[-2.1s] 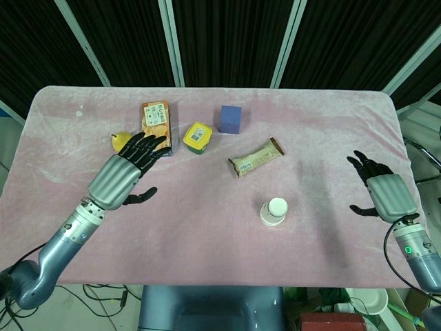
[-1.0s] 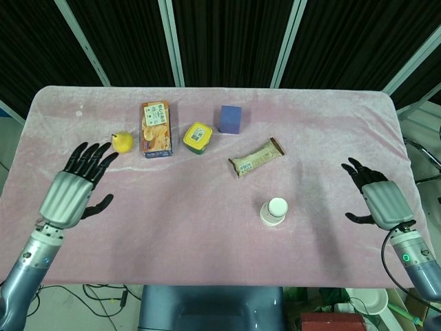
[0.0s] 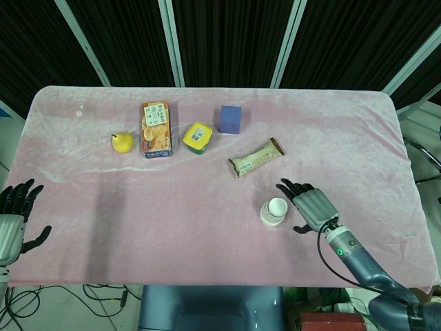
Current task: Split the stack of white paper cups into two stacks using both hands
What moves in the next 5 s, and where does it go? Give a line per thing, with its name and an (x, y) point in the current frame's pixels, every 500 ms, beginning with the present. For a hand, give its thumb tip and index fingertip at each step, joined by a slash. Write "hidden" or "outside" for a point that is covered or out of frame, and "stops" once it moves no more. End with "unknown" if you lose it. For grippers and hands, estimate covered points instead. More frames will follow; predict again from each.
white paper cup stack: (274, 211) (274, 211) (274, 212) (271, 212) (276, 196) (275, 174) (253, 168) (232, 175) (228, 175) stops
white paper cup stack: (274, 212) (274, 212) (273, 213) (270, 213) (271, 198) (268, 177) (245, 170) (224, 177) (220, 177) stops
left robot hand: (50, 227)/(43, 186) (48, 226)/(39, 185) (45, 225)/(36, 184) (47, 224)/(38, 184) (74, 213)/(71, 173) (135, 191)/(142, 156) (183, 181)/(194, 156) (195, 182)/(203, 163) (198, 182)/(204, 168) (198, 179)/(202, 169) (198, 177)/(203, 169)
right robot hand: (294, 228)/(276, 185) (285, 225)/(267, 187) (277, 222)/(264, 196) (273, 221)/(264, 200) (278, 205)/(273, 182) (279, 181)/(276, 158) (258, 171)/(254, 151) (236, 177)/(233, 158) (232, 177)/(228, 159) stops

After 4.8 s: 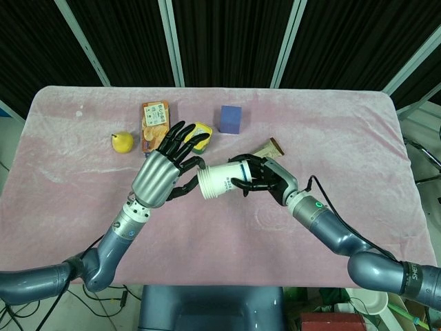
white paper cup stack: (227, 178) (226, 178) (227, 179) (231, 178) (241, 177) (259, 183) (276, 192) (277, 204) (275, 206) (275, 207) (277, 210)
white paper cup stack: (219, 181) (218, 181) (219, 181) (217, 181) (206, 181) (180, 178) (136, 184) (106, 195) (105, 197) (105, 198) (110, 189)
left robot hand: (198, 177)/(203, 168) (198, 178)/(203, 171) (199, 178)/(203, 172) (197, 177)/(199, 172) (187, 176)/(190, 171) (162, 173)/(166, 167) (123, 178)/(127, 172) (99, 188)/(101, 182) (100, 189)/(102, 184) (101, 189)/(103, 184) (104, 189)/(110, 170)
right robot hand: (232, 180)/(228, 161) (230, 181)/(226, 163) (231, 181)/(228, 163) (235, 180)/(231, 162) (245, 179)/(242, 161) (261, 187)/(259, 167) (277, 200)/(274, 179) (278, 215)/(273, 194) (276, 217)/(271, 196) stops

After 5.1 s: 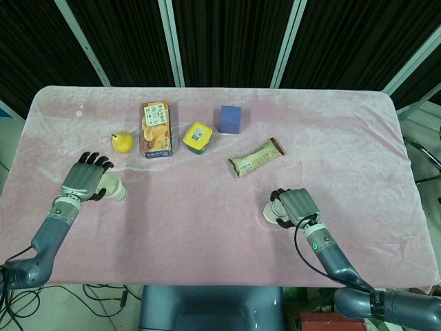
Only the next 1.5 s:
left robot hand: (105, 190)/(112, 166) (101, 186)/(109, 151) (77, 204)/(82, 164) (48, 230)/(48, 189)
right robot hand: (278, 220)/(271, 200) (293, 221)/(283, 188) (337, 225)/(330, 178) (376, 234)/(372, 186)

